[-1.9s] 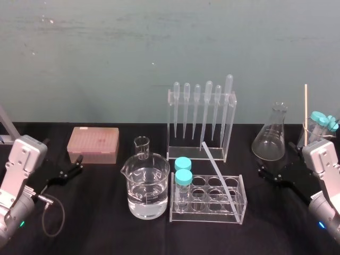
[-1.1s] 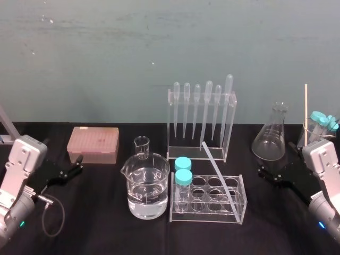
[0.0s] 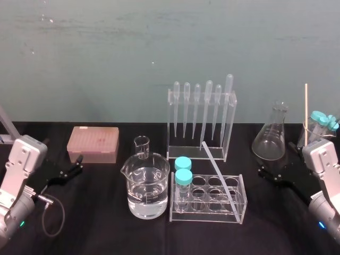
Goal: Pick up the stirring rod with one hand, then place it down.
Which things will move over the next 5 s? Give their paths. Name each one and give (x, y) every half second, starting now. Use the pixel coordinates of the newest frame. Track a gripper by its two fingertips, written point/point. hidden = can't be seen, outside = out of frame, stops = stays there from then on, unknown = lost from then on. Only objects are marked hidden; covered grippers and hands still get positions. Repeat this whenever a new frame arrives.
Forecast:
translucent white stirring rod: (221, 182) (221, 182) (221, 182) (221, 182) (221, 182) (221, 182) (221, 182) (222, 181) (222, 181) (226, 169) (229, 137)
robot's right gripper: (258, 159)/(287, 144) (258, 159)/(287, 144) (248, 131)/(281, 110) (207, 154)/(232, 130) (198, 170)/(219, 151) (198, 170)/(220, 151) (202, 166)/(216, 154) (208, 162)/(212, 159) (210, 162)/(212, 160) (213, 154)/(215, 153) (220, 115)/(222, 113)

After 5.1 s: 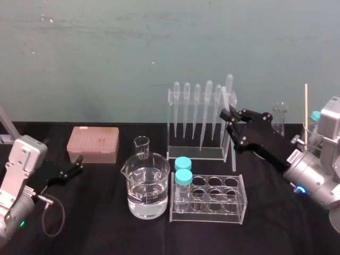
translucent white stirring rod: (230, 129) (252, 132) (253, 134) (254, 137) (254, 137) (254, 137) (254, 137) (254, 137) (254, 137) (254, 137) (250, 138)
robot's right gripper: (222, 109)/(225, 107) (246, 113)/(248, 111) (249, 118)/(251, 116) stops

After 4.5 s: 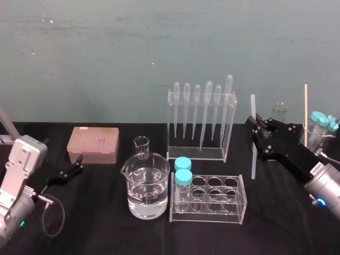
translucent white stirring rod: (254, 137) (250, 138) (247, 140) (243, 141) (236, 155) (229, 170) (223, 181) (222, 182) stops
robot's right gripper: (248, 117)/(250, 116) (248, 117)/(250, 116) (248, 117)/(250, 116) (235, 123)/(237, 121) (222, 139)/(224, 136) (214, 155)/(215, 153) (211, 165)/(213, 162) (211, 164)/(213, 161) (205, 168)/(214, 155) (202, 164)/(219, 141) (248, 131)/(275, 112)

